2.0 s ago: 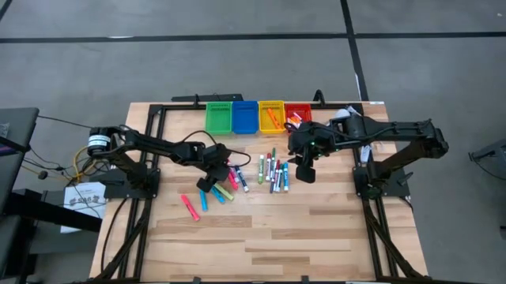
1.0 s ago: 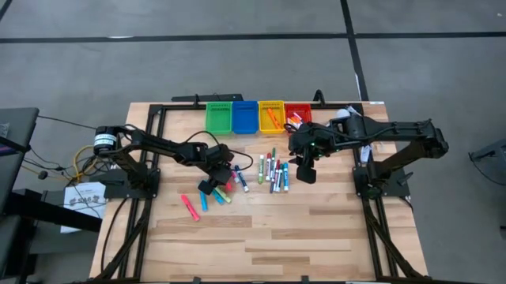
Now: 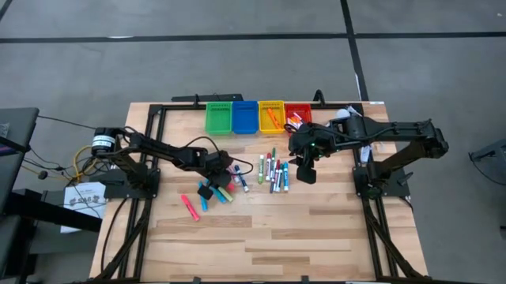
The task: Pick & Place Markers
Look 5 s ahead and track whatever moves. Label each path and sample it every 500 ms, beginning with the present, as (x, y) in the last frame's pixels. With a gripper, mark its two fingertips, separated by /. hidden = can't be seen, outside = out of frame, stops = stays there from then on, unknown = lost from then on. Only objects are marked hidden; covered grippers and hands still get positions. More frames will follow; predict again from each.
pink marker: (227, 178) (228, 176) (229, 167) (233, 154) (248, 131) (268, 113) (271, 106) (268, 105) (267, 104) (267, 104) (268, 109)
robot's left gripper: (228, 183)/(226, 185) (229, 180)/(228, 183) (232, 167)/(231, 170) (238, 155)/(237, 159) (255, 127)/(256, 131) (274, 105)/(276, 107) (272, 101)/(274, 102) (268, 99)/(270, 100) stops
robot's right gripper: (290, 163)/(290, 157) (290, 163)/(290, 157) (287, 163)/(287, 157) (295, 166)/(296, 161) (299, 167)/(301, 163) (299, 165)/(301, 161) (299, 163)/(301, 159) (300, 161)/(301, 157) stops

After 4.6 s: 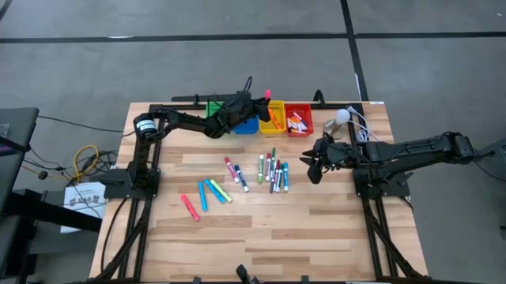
pink marker: (267, 104) (269, 110) (270, 115) (272, 121) (275, 128) stops
robot's left gripper: (268, 99)/(270, 100) (268, 99)/(271, 100) (268, 98)/(271, 99) (269, 99)/(274, 103) (266, 96)/(271, 104) (238, 117)/(241, 126) (221, 152)/(222, 162) (217, 165)/(219, 175) stops
robot's right gripper: (300, 159)/(302, 154) (300, 159)/(302, 154) (300, 160)/(302, 156) (300, 160)/(302, 156) (299, 160)/(301, 156) (296, 150)/(299, 147) (285, 139)/(288, 136) (282, 135)/(284, 132) (285, 125)/(287, 121) (287, 132)/(289, 127) (287, 134)/(289, 130)

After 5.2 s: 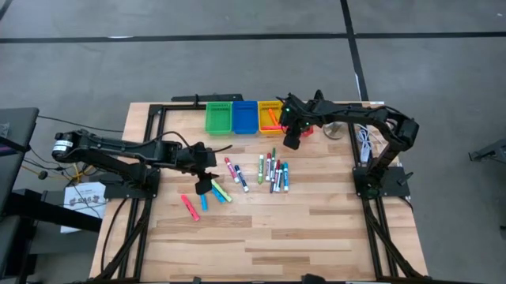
robot's left gripper: (216, 166)/(218, 176) (216, 166)/(218, 176) (216, 164)/(218, 173) (216, 164)/(218, 173) (216, 164)/(218, 173) (216, 164)/(218, 173) (216, 164)/(218, 173) (216, 160)/(218, 169) (200, 168)/(200, 178) (196, 196)/(193, 204) (190, 210)/(185, 218)
robot's right gripper: (287, 133)/(288, 129) (287, 121)/(288, 117) (286, 133)/(287, 129) (292, 131)/(292, 127) (288, 135)/(289, 131) (283, 129)/(284, 124) (279, 122)/(281, 118) (279, 121)/(281, 117) (297, 140)/(300, 136) (293, 159)/(294, 155) (292, 160)/(294, 155)

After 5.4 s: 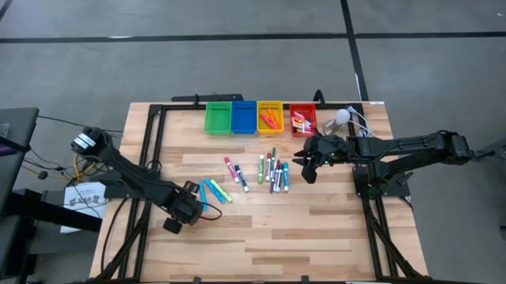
pink marker: hidden hidden hidden (206, 177) (231, 121) (250, 124) (269, 131) (272, 137) stops
robot's left gripper: (192, 205)/(188, 214) (189, 209)/(185, 216) (192, 212)/(190, 215) (204, 185)/(204, 189) (234, 116)/(236, 119) (265, 120)/(265, 123) (273, 130)/(273, 134) (273, 135)/(272, 139) stops
robot's right gripper: (292, 160)/(294, 156) (293, 161)/(294, 156) (292, 160)/(293, 156) (291, 156)/(293, 151) (287, 149)/(289, 144) (282, 150)/(283, 145) (280, 146)/(282, 137) (262, 143)/(263, 133) (265, 148)/(266, 138) (284, 148)/(284, 138) (268, 141)/(269, 131)

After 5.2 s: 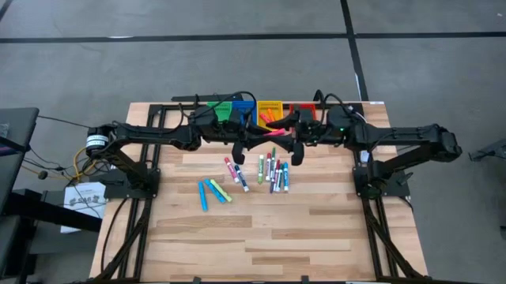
pink marker: (272, 134) (272, 134) (271, 130) (267, 128) (269, 118) (272, 110) (271, 113) (270, 116) stops
robot's left gripper: (272, 135)/(272, 138) (272, 135)/(271, 138) (272, 133)/(271, 137) (271, 128)/(271, 134) (261, 112)/(262, 122) (238, 106)/(240, 115) (231, 110)/(232, 119) (231, 110)/(233, 119) (231, 111)/(233, 120) (232, 116)/(234, 125) (219, 128)/(224, 136)
robot's right gripper: (266, 136)/(266, 126) (264, 136)/(265, 127) (265, 128)/(265, 125) (265, 124)/(266, 122) (267, 116)/(268, 114) (275, 97)/(276, 96) (267, 99)/(269, 98) (266, 102)/(268, 100) (265, 102)/(269, 99) (262, 104)/(267, 98) (271, 101)/(276, 94)

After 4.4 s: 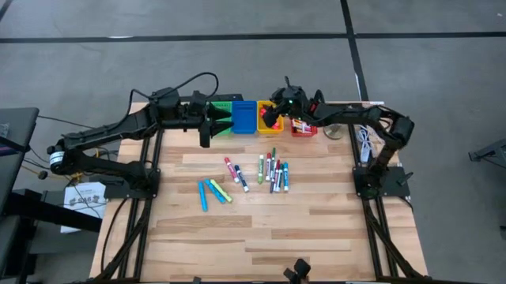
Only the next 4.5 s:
robot's left gripper: (232, 115)/(234, 123) (222, 129)/(226, 137) (216, 142)/(221, 150) (213, 156)/(217, 163) (216, 173)/(214, 183) (208, 190)/(202, 199) (206, 196)/(200, 204) (208, 199)/(200, 206) stops
robot's right gripper: (263, 106)/(268, 100) (267, 99)/(272, 92) (278, 120)/(282, 113) (275, 144)/(277, 138) (275, 154)/(276, 148) (275, 160)/(277, 153) stops

